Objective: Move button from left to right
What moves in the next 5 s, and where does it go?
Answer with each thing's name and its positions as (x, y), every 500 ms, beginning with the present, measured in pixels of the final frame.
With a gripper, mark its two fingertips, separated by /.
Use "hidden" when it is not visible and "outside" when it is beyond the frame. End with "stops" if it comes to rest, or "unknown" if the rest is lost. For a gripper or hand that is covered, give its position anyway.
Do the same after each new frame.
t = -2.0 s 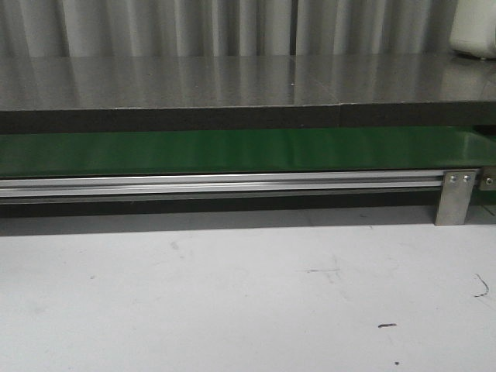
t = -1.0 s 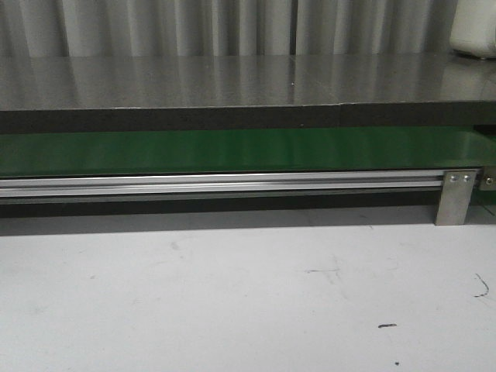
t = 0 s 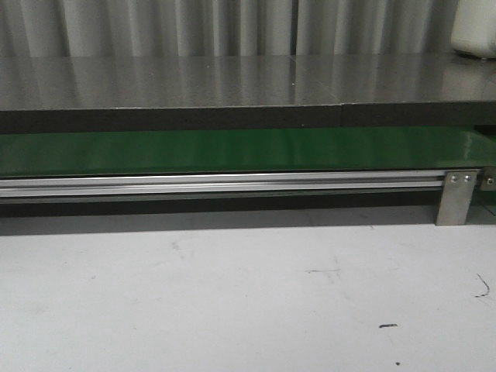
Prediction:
black push button with orange cap: hidden hidden hidden hidden hidden (19, 141) (33, 141) (62, 141) (93, 140) (123, 140) (153, 139)

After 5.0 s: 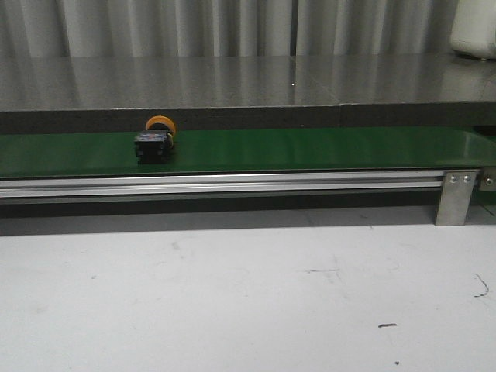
black push button with orange cap: (155, 139) (186, 139) (215, 138) (245, 138) (275, 137) (305, 136) (334, 135) (364, 134) (394, 134) (407, 129) (450, 104)
right gripper: outside outside outside outside outside (493, 74)/(494, 76) (432, 84)/(494, 85) (382, 107)/(446, 110) (360, 143)/(420, 146) (377, 139)/(423, 138) (427, 114)/(466, 114)

